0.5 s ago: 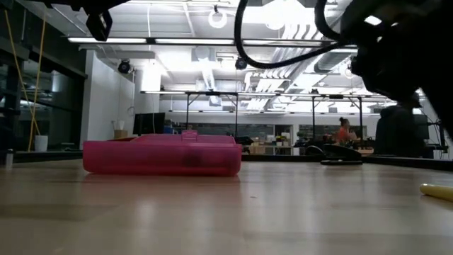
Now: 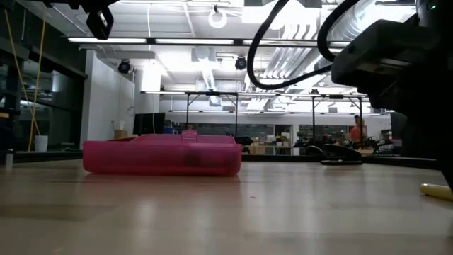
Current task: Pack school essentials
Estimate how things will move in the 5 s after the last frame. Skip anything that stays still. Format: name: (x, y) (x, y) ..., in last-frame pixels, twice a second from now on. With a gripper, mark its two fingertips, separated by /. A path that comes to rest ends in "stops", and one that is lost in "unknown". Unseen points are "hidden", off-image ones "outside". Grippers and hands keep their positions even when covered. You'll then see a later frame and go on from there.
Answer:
yellow pen: (450, 193) (371, 142) (292, 91) (267, 56) (242, 21) (204, 82) (182, 115) (187, 128) hidden hidden hidden
robot's left gripper: outside outside outside (139, 0)/(139, 0) stops
robot's right gripper: outside (412, 154)/(412, 154) (282, 83)/(282, 83) (240, 11)/(240, 11) (239, 7)/(239, 8) (198, 68)/(198, 68) (171, 112)/(171, 112) (181, 123)/(182, 123) (199, 112)/(200, 113) (261, 75)/(262, 84) (271, 1)/(269, 13)

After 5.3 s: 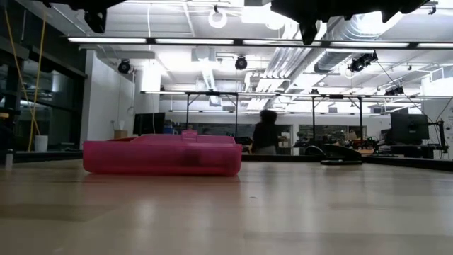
robot's left gripper: outside (103, 2)/(103, 2) (115, 43)/(115, 43) (113, 52)/(113, 52) stops
robot's right gripper: (271, 5)/(270, 9) (271, 3)/(271, 3) (271, 2)/(271, 3) (276, 2)/(276, 2) (332, 35)/(332, 35) (348, 77)/(348, 77) (347, 88)/(347, 88) stops

